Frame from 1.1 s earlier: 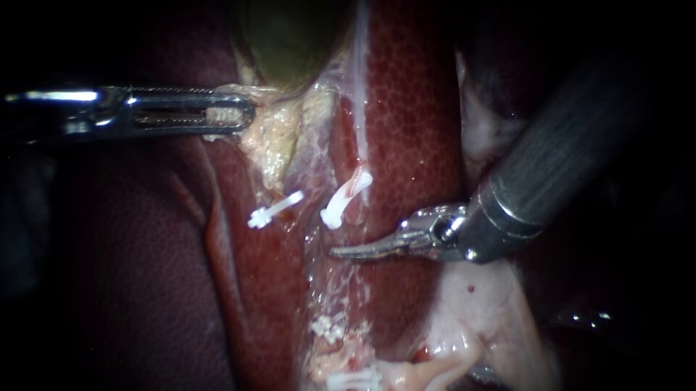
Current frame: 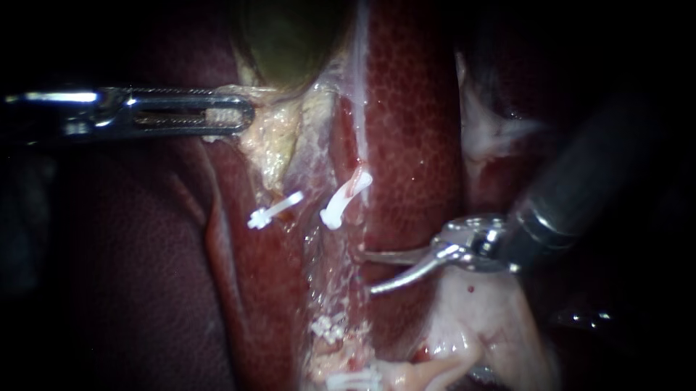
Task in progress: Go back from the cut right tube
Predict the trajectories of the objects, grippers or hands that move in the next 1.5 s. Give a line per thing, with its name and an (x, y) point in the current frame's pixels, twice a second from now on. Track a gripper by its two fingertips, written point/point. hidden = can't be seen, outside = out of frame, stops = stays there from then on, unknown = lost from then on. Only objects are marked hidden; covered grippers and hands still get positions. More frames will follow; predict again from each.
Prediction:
green gallbladder with clipped duct: (287, 71) (288, 71) (293, 77) (298, 83)
left gripper: (254, 113)/(246, 100) (258, 115)/(248, 102) (282, 137)/(272, 124) (311, 167)/(302, 154)
right gripper: (360, 255)/(370, 291) (410, 218)/(419, 268) (420, 202)/(431, 257) (420, 200)/(430, 255)

